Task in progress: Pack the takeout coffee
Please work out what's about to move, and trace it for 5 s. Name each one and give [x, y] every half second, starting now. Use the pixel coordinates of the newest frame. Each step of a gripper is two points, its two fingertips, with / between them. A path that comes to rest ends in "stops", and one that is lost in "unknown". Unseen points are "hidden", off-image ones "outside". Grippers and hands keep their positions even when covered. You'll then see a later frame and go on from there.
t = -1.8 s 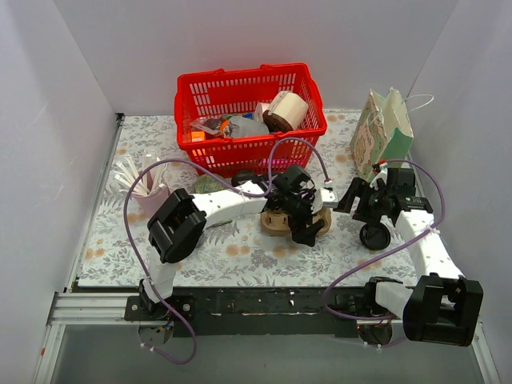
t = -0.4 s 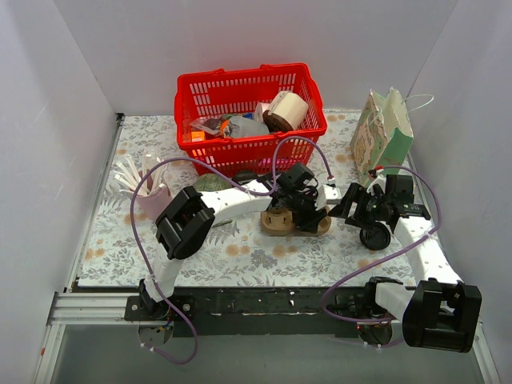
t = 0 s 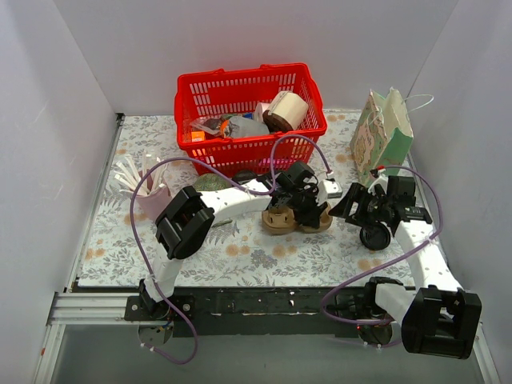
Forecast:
brown pulp cup carrier: [297, 219] [296, 223] [294, 226] [294, 227] [294, 228] [296, 233] [299, 236] [302, 239] [302, 239] [302, 238] [305, 235]
brown pulp cup carrier stack: [297, 222] [296, 226] [294, 230] [294, 231] [294, 231] [296, 236] [299, 239] [302, 242] [302, 242] [302, 241] [305, 237]
robot's left gripper: [318, 225]/[319, 227] [320, 221]/[322, 222] [317, 219]/[320, 220] [317, 220]/[320, 221] [318, 221]/[320, 222] [316, 222]/[322, 224] [305, 220]/[322, 233] [304, 239]/[320, 249] [306, 240]/[317, 246] [304, 243]/[312, 247] [305, 244]/[307, 245]
robot's right gripper: [330, 212]/[345, 219] [329, 218]/[343, 226] [327, 218]/[340, 226] [328, 216]/[341, 225] [327, 214]/[338, 223] [326, 216]/[338, 225] [331, 223]/[344, 233] [335, 226]/[350, 236] stops

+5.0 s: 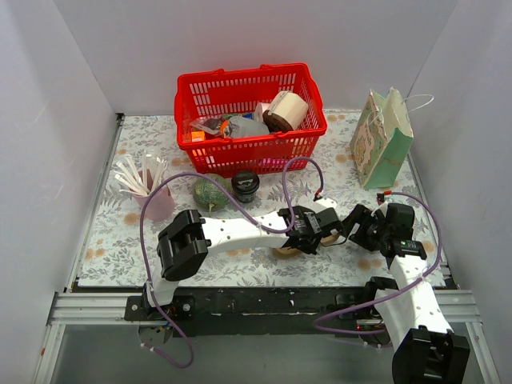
robot's left gripper: [305, 244]/[307, 245] [305, 238]/[307, 239] [304, 237]/[306, 237] [304, 235]/[306, 235] [305, 230]/[307, 230] [297, 233]/[316, 235] [285, 206]/[312, 208] [289, 208]/[308, 208] [302, 210]/[310, 211] stops
robot's right gripper: [334, 228]/[349, 236] [327, 227]/[342, 232] [324, 224]/[334, 227] [321, 219]/[333, 223] [325, 219]/[341, 222] [327, 219]/[343, 225] [326, 212]/[341, 219] [323, 210]/[337, 216] [326, 208]/[341, 214] [325, 207]/[340, 212] [323, 205]/[337, 210]

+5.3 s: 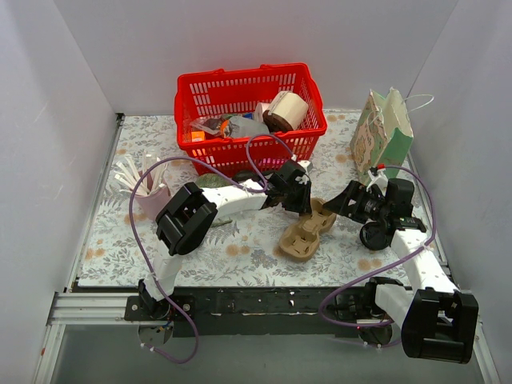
robot's right gripper: [324, 204]/[338, 210] [323, 205]/[337, 210] [322, 204]/[335, 209] [318, 202]/[331, 206] [305, 204]/[314, 204] [322, 202]/[340, 207] [320, 207]/[339, 211] [322, 206]/[336, 210] [325, 203]/[333, 207] [321, 202]/[328, 206] [322, 204]/[322, 204]

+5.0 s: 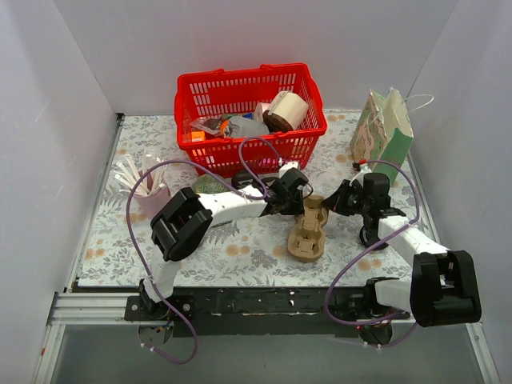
brown pulp cup carrier: [308, 227] [304, 233] [303, 236] [300, 237] [297, 235] [294, 233] [283, 232] [272, 236] [266, 243] [260, 251] [259, 251]
brown pulp cup carrier stack: [308, 230] [305, 235] [304, 238] [303, 241] [303, 241] [304, 241] [304, 242] [305, 240] [306, 236] [308, 232] [315, 203]
robot's left gripper: [297, 211]/[303, 211] [296, 215]/[301, 215] [295, 216]/[303, 216] [283, 202]/[305, 203] [276, 201]/[299, 203] [286, 208]/[288, 209] [276, 211]/[278, 211] [248, 223]/[250, 223] [240, 229]/[258, 226] [236, 224]/[262, 221] [234, 221]/[260, 218]
robot's right gripper: [322, 204]/[322, 204] [315, 210]/[315, 210] [310, 215]/[310, 215] [310, 211]/[310, 211] [312, 200]/[312, 200] [311, 197]/[311, 197] [309, 198]/[319, 199] [313, 216]/[331, 221] [313, 230]/[325, 234] [321, 223]/[326, 224] [331, 195]/[336, 195]

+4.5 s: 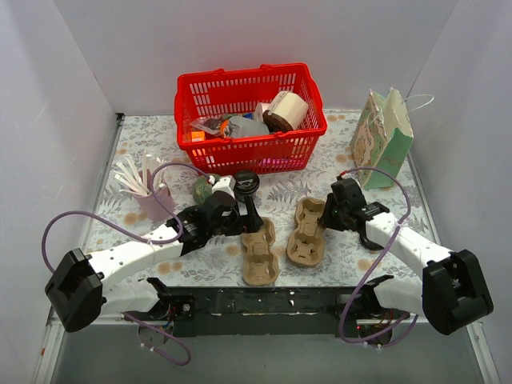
brown pulp cup carrier stack: [308, 232] [315, 202] [323, 175] [330, 151] [333, 143] stops
green patterned paper bag: [382, 140] [382, 140] [382, 140] [382, 140] [382, 140] [382, 140] [377, 146] [364, 167] [326, 203] stops
robot's left gripper: [236, 224]/[262, 221] [234, 221]/[260, 218] [232, 221]/[259, 218] [233, 220]/[259, 216] [235, 219]/[261, 216] [238, 217]/[263, 215] [238, 216]/[263, 214] [233, 222]/[258, 218] [225, 236]/[251, 230] [224, 237]/[250, 230] [209, 228]/[237, 220]
robot's right gripper: [321, 222]/[326, 224] [331, 194]/[336, 195] [334, 168]/[339, 168] [344, 140]/[350, 140] [338, 115]/[360, 115] [365, 96]/[392, 97] [373, 123]/[375, 123] [358, 137]/[359, 137] [303, 186]/[307, 186] [292, 176]/[319, 168] [264, 232]/[263, 202]

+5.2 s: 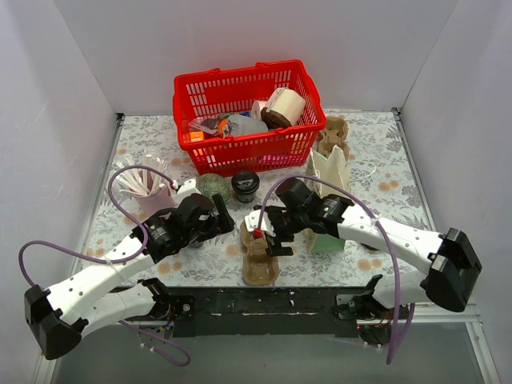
brown pulp cup carrier: [259, 251] [258, 251] [256, 250] [264, 195] [315, 135] [358, 118] [353, 123] [335, 132] [318, 140] [296, 152] [279, 165]
green patterned paper bag: [327, 202] [327, 202] [327, 202] [327, 202] [327, 202] [328, 202] [318, 204] [303, 207] [288, 211] [280, 212] [278, 212]
robot's left gripper: [205, 230]/[233, 220] [200, 228]/[228, 218] [199, 227]/[226, 215] [204, 222]/[229, 210] [243, 200]/[267, 193] [292, 198]/[323, 200] [300, 198]/[311, 199] [284, 194]/[286, 194] [263, 194]/[274, 197] [247, 191]/[263, 193] [251, 198]/[260, 197]
robot's right gripper: [266, 254]/[258, 227] [262, 261]/[257, 242] [256, 254]/[255, 243] [253, 218]/[256, 206] [311, 134]/[324, 126] [357, 118]/[372, 113] [352, 128]/[367, 123] [339, 134]/[353, 127] [318, 145]/[329, 135] [292, 159]/[299, 145] [276, 166]/[281, 157]

